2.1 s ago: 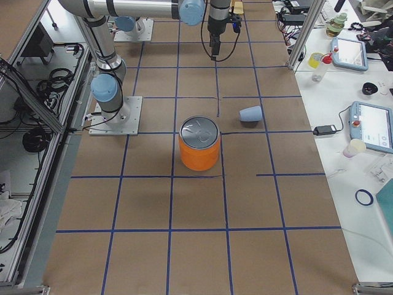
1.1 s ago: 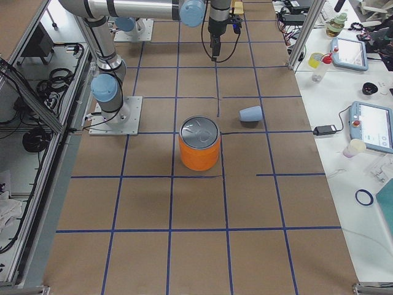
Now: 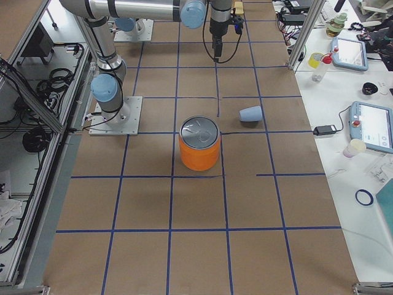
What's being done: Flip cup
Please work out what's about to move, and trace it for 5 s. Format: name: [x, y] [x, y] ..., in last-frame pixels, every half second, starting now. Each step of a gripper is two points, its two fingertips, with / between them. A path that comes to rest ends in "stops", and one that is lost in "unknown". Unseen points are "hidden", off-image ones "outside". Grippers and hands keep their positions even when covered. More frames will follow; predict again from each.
light blue cup: [251, 114] [251, 114] [251, 114] [251, 114] [253, 108] [254, 102] [255, 95] [245, 76] [235, 56] [228, 51] [225, 52]
robot's right gripper: [216, 51]/[217, 64] [232, 75]/[232, 88] [243, 94]/[243, 107] [248, 105]/[249, 117] [250, 110]/[251, 122] [250, 112]/[252, 122] [253, 99]/[258, 108] [243, 68]/[254, 72] [228, 54]/[240, 55] [222, 52]/[233, 52] [219, 53]/[230, 53]

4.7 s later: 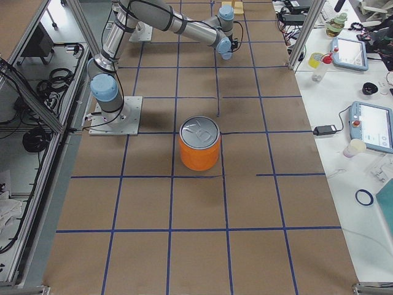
robot's left gripper: outside outside outside outside outside [212, 6]/[215, 8] [217, 19]/[220, 20] [222, 29]/[226, 28] [221, 39]/[224, 36] [221, 43]/[225, 40] [223, 45]/[227, 41]
robot's right gripper: [220, 53]/[232, 52] [218, 53]/[229, 53] [219, 49]/[232, 48] [222, 43]/[236, 45] [226, 54]/[237, 61] [219, 55]/[226, 65] [209, 51]/[212, 63] [215, 50]/[215, 63] [214, 48]/[214, 61] [213, 48]/[212, 61] [212, 50]/[211, 63]

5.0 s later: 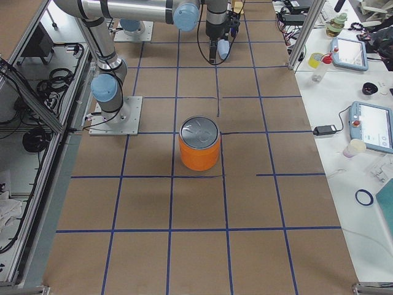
light blue cup: [223, 49] [224, 47] [225, 44] [227, 39] [229, 32] [231, 26] [233, 23] stops
robot's left gripper: [223, 45]/[227, 41] [224, 46]/[226, 44] [225, 44]/[226, 43] [230, 36]/[230, 36] [231, 28]/[231, 28] [232, 23]/[232, 24] [232, 25]/[232, 26] [233, 20]/[232, 25] [228, 4]/[227, 11] outside outside

